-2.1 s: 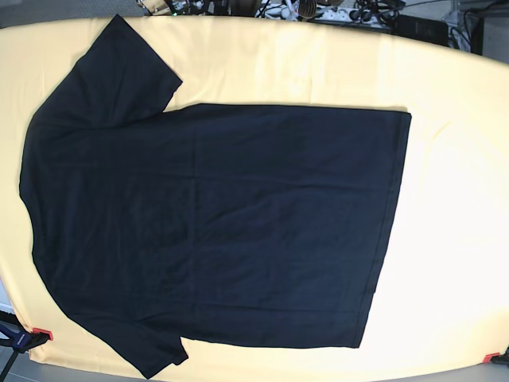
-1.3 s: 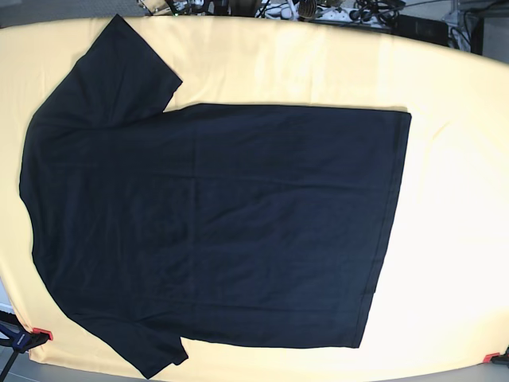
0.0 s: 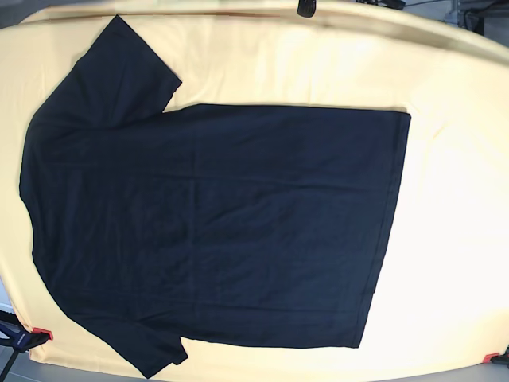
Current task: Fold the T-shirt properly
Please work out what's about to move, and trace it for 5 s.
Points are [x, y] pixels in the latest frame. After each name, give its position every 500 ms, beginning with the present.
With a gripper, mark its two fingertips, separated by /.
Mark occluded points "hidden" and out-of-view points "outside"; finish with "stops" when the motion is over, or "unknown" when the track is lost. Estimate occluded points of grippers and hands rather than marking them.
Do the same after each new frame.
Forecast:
robot's left gripper: outside outside [375, 8]/[374, 7] [407, 84]/[407, 83] [393, 111]/[393, 110] [396, 120]/[394, 94] [407, 112]/[407, 87] [388, 113]/[390, 89] [382, 133]/[383, 111] [371, 122]/[372, 120] [381, 126]/[381, 124]
robot's right gripper: outside outside outside [77, 41]/[76, 42] [103, 70]/[102, 71] [106, 67]/[105, 68] [107, 66]/[106, 67] [107, 66]/[106, 67] [107, 66]/[106, 67] [109, 64]/[108, 65] [113, 81]/[92, 96]

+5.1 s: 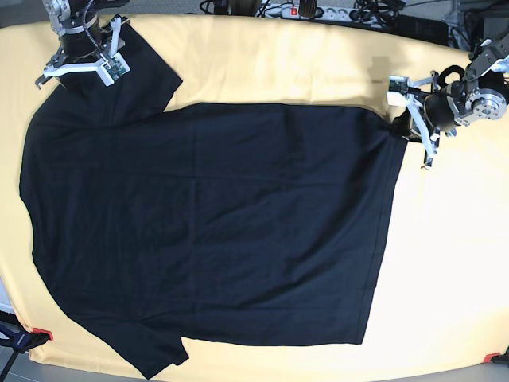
dark navy T-shirt: [200, 213] [199, 213] [198, 212] [198, 209] [200, 180] [202, 157] [201, 166] [199, 182] [199, 190] [198, 194] [197, 197]
robot's left gripper: [381, 126]/[381, 124] [380, 126]/[380, 123] [380, 125]/[380, 123] [367, 131]/[367, 128] [394, 86]/[395, 84] [411, 51]/[412, 49] [400, 97]/[400, 95] [381, 148]/[380, 146] [386, 151]/[386, 149] [388, 176]/[388, 174] [410, 196]/[398, 178]
robot's right gripper: [109, 80]/[88, 96] [100, 80]/[80, 94] [80, 88]/[78, 89] [83, 81]/[82, 82] [64, 47]/[63, 48] [62, 18]/[60, 19] [51, 82]/[50, 83] [79, 132]/[77, 133] [70, 157]/[69, 158] [73, 157]/[72, 158] [75, 166]/[53, 178]

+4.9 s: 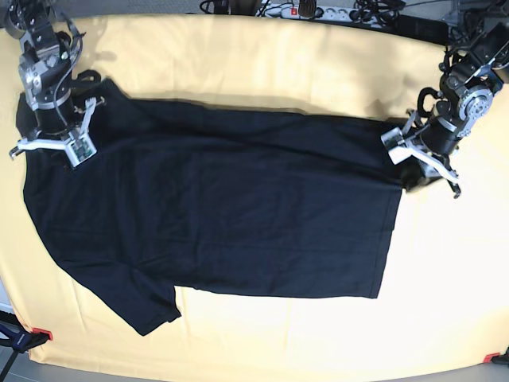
robot's left gripper: [396, 188]/[392, 180] [402, 191]/[394, 175] [391, 149]/[390, 131] [398, 131]/[401, 113] [397, 131]/[399, 109] [397, 146]/[397, 124] [389, 139]/[389, 136] stops
robot's right gripper: [76, 166]/[68, 170] [69, 169]/[50, 179] [88, 144]/[70, 157] [93, 127]/[75, 141] [92, 126]/[74, 139] [92, 127]/[73, 140] [91, 127]/[73, 140] [84, 93]/[67, 108] [78, 85]/[61, 100] [89, 92]/[72, 108] [88, 101]/[77, 111]

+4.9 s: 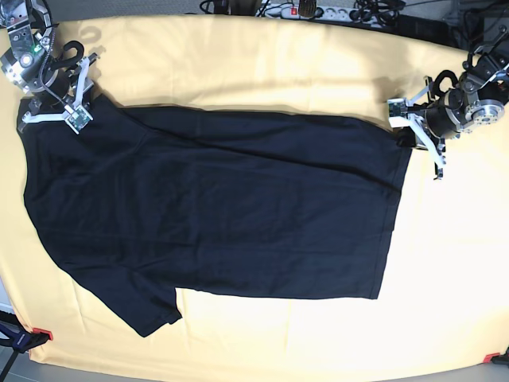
dark navy T-shirt: [198, 200] [197, 199] [197, 198] [197, 188] [201, 161] [201, 143] [202, 141] [204, 137] stops
robot's left gripper: [388, 140]/[388, 137] [392, 147]/[392, 144] [398, 150]/[398, 148] [400, 125]/[401, 122] [401, 77]/[401, 75] [410, 57]/[411, 55] [413, 65]/[422, 40] [418, 117]/[420, 97] [425, 208]/[410, 193] [416, 241]/[395, 235] [387, 241]/[369, 236]
robot's right gripper: [89, 100]/[73, 115] [75, 111]/[73, 113] [76, 104]/[74, 105] [65, 87]/[64, 88] [64, 65]/[63, 66] [65, 41]/[63, 43] [62, 43]/[46, 57] [51, 76]/[32, 90] [48, 92]/[28, 105] stops

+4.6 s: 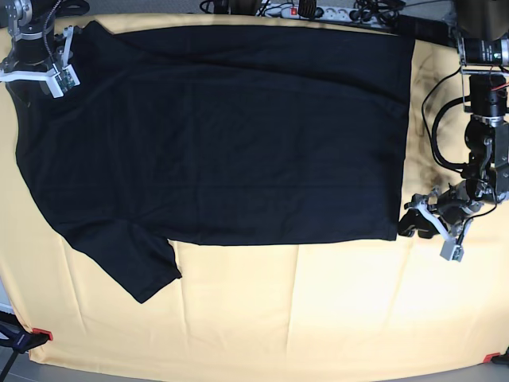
robot's left gripper: [411, 237]/[392, 233] [387, 239]/[369, 235] [402, 243]/[382, 240] [375, 235]/[356, 230] [368, 231]/[364, 230] [369, 235]/[368, 235] [370, 240]/[369, 240] [368, 240]/[367, 239] [368, 240]/[367, 239] [368, 240]/[367, 239] [375, 253]/[375, 253]
robot's right gripper: [50, 91]/[31, 103] [51, 90]/[31, 103] [51, 90]/[31, 103] [50, 91]/[30, 103] [50, 91]/[31, 103] [37, 152]/[15, 160] [42, 236]/[18, 241] [77, 260]/[61, 257] [90, 248]/[75, 243] [84, 243]/[79, 242] [96, 252]/[86, 251]

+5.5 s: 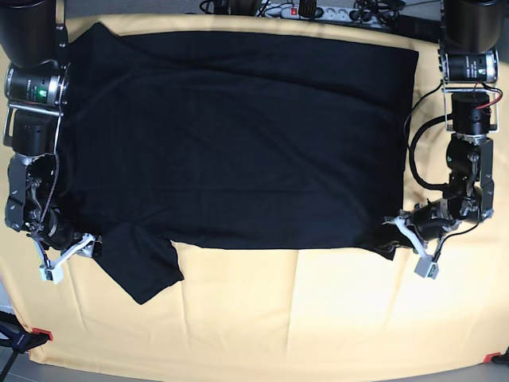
dark navy T-shirt: [207, 142] [206, 142] [205, 143] [205, 140] [202, 126] [199, 114] [198, 107] [198, 105] [198, 101] stops
robot's left gripper: [370, 247]/[369, 246] [369, 243]/[369, 243] [362, 245]/[361, 244] [364, 241]/[364, 241] [383, 204]/[382, 204] [381, 162]/[380, 161] [385, 146]/[385, 145] [389, 149]/[388, 147] [394, 141]/[393, 140] [409, 147]/[398, 125] [428, 156]/[412, 135]
robot's right gripper: [100, 258]/[75, 253] [84, 250]/[82, 250] [92, 265]/[90, 265] [81, 225]/[79, 226] [59, 221]/[57, 222] [61, 184]/[60, 185] [63, 174]/[62, 175] [60, 158]/[59, 159] [58, 143]/[56, 144] [59, 143]/[57, 144] [66, 152]/[50, 162]

